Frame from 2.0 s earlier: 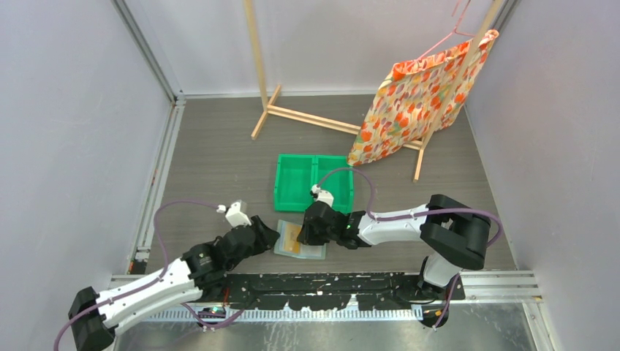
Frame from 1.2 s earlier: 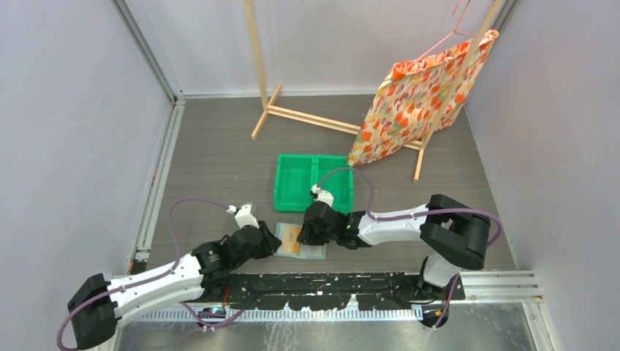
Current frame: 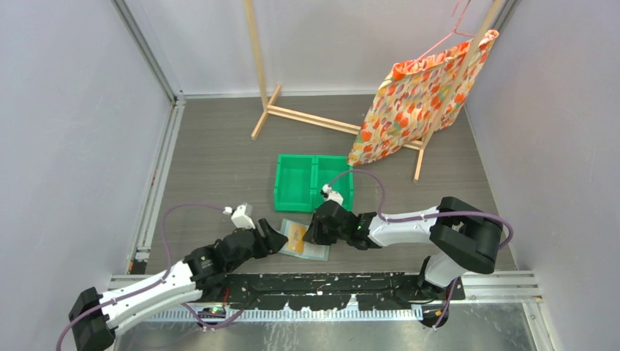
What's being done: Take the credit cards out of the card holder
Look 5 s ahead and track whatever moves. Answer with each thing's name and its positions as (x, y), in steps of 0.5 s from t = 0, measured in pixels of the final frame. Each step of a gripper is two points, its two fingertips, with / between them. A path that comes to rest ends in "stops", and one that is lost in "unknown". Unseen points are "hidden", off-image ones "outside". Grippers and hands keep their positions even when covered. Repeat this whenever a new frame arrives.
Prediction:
pale green card holder: (304, 240) (304, 240) (306, 239) (302, 232) (302, 227) (303, 226) (301, 225) (301, 223) stops
orange credit card: (298, 239) (298, 239) (299, 237) (296, 229) (296, 225) (296, 224) (296, 222) (296, 220) (296, 218) (297, 218) (302, 218)
robot's left gripper: (273, 241)/(286, 237) (283, 241)/(289, 240) (288, 237)/(288, 237) (286, 229)/(286, 228) (286, 227)/(286, 226) (286, 226)/(286, 225) stops
robot's right gripper: (304, 238)/(307, 239) (304, 238)/(307, 239) (306, 237)/(309, 238) (308, 227)/(313, 229) (302, 223)/(306, 226) (301, 223)/(305, 226) (299, 222)/(302, 226) (299, 220)/(301, 225) (303, 221)/(303, 222) (301, 220)/(302, 222) (310, 223)/(310, 223)

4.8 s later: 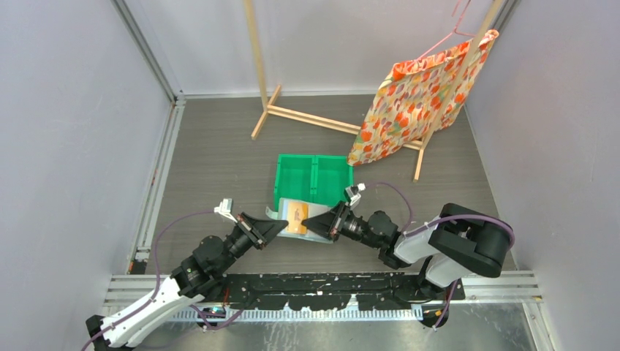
pale green card holder: (305, 220) (301, 220) (295, 220) (287, 226) (284, 229) stops
orange credit card: (297, 218) (312, 219) (342, 211) (347, 196) (345, 181) (339, 174) (334, 171) (334, 171) (333, 169) (326, 172) (321, 173)
robot's left gripper: (286, 220)/(286, 220) (285, 220)/(285, 220) (279, 219)/(280, 219) (272, 225)/(273, 225) (270, 227)/(270, 227) stops
robot's right gripper: (302, 221)/(302, 221) (318, 222)/(318, 222) (346, 217)/(346, 217) (356, 202)/(356, 202) (344, 181)/(344, 181) (347, 181)/(347, 180) (336, 172)/(336, 172) (337, 173)/(337, 173) (335, 170)/(335, 170) (328, 174)/(328, 173) (327, 175)/(327, 175)

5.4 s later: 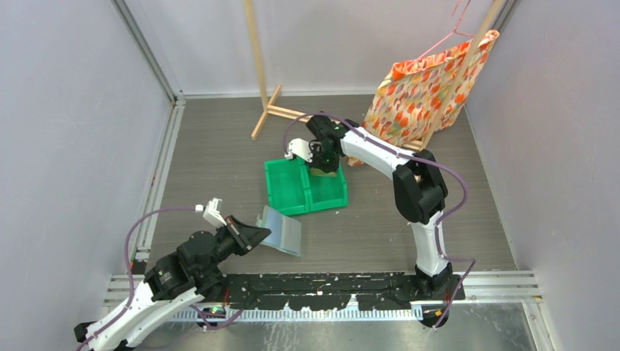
pale green card holder: (281, 231) (273, 227) (265, 224) (265, 225) (266, 226) stops
orange credit card: (324, 170) (317, 186) (311, 201) (315, 192) (313, 184) (314, 180) (314, 177) (313, 175) stops
green two-compartment bin: (306, 185) (300, 188) stops
robot's left gripper: (268, 230)/(269, 229) (254, 223)/(255, 223) stops
robot's right gripper: (327, 171)/(327, 171) (324, 185)/(324, 185) (316, 204)/(316, 204) (320, 200)/(320, 199) (316, 184)/(316, 183) (317, 180)/(317, 180) (316, 179)/(316, 176) (314, 178)/(314, 173) (315, 175)/(316, 170) (316, 172)/(316, 167) (315, 166)/(316, 157)

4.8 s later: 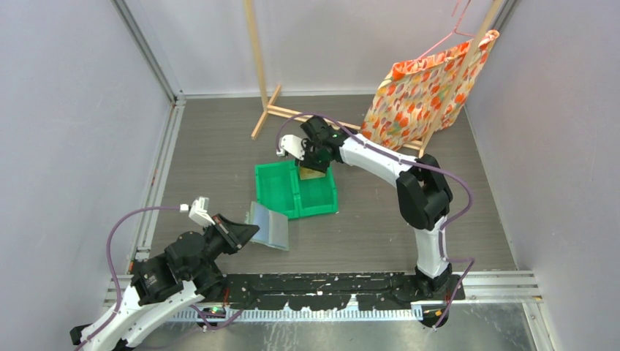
pale green card holder: (269, 226) (272, 228) (285, 236) (301, 244) (301, 243) (298, 245) (300, 250) (301, 255) (303, 254) (319, 248) (321, 248)
robot's left gripper: (257, 226)/(257, 226) (258, 226)/(258, 226) (268, 233)/(269, 232) (291, 241)/(291, 241) (283, 239)/(284, 239) (284, 238)/(285, 238) (286, 243)/(287, 243) (284, 248)/(285, 248) (286, 247)/(287, 247) (272, 246)/(290, 240) (289, 241)/(305, 242)
robot's right gripper: (315, 169)/(316, 161) (314, 165)/(317, 153) (325, 196)/(339, 186) (341, 227)/(343, 227) (322, 237)/(325, 237) (330, 230)/(335, 231) (322, 244)/(327, 243) (303, 255)/(309, 254) (304, 262)/(310, 261) (325, 251)/(331, 250) (341, 242)/(348, 241)

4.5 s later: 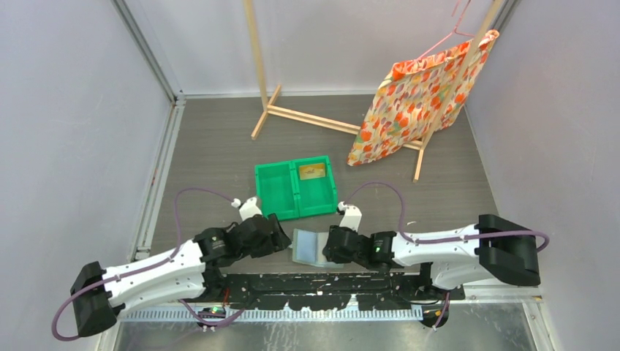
robot's left gripper: (272, 246)/(289, 240) (290, 241)/(305, 242) (309, 244)/(316, 243) (312, 248)/(318, 247) (318, 248)/(323, 247) (318, 248)/(323, 248) (309, 246)/(314, 246) (292, 247)/(298, 246) (287, 249)/(297, 247) (283, 240)/(293, 238) (277, 246)/(293, 241)
robot's right gripper: (325, 250)/(331, 250) (341, 242)/(349, 241) (333, 242)/(340, 241) (337, 242)/(343, 241) (331, 244)/(337, 244) (329, 242)/(333, 242) (317, 242)/(321, 242) (309, 247)/(312, 247) (306, 247)/(314, 248) (304, 248)/(314, 248) (304, 247)/(308, 246)

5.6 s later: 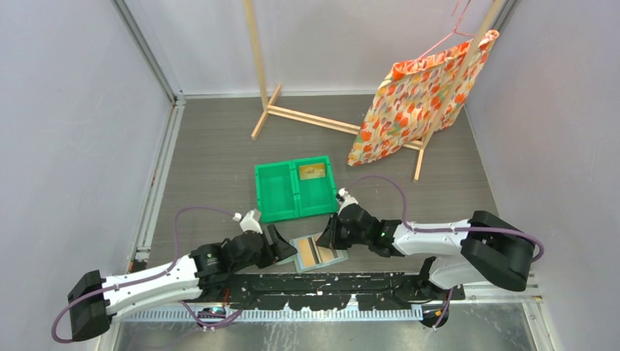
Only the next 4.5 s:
robot's left gripper: (281, 256)/(295, 249) (282, 246)/(297, 242) (286, 248)/(303, 245) (296, 246)/(311, 242) (294, 242)/(306, 237) (282, 251)/(296, 244) (287, 253)/(300, 248) (300, 250)/(311, 245) (311, 248)/(312, 248) (306, 245)/(307, 245)

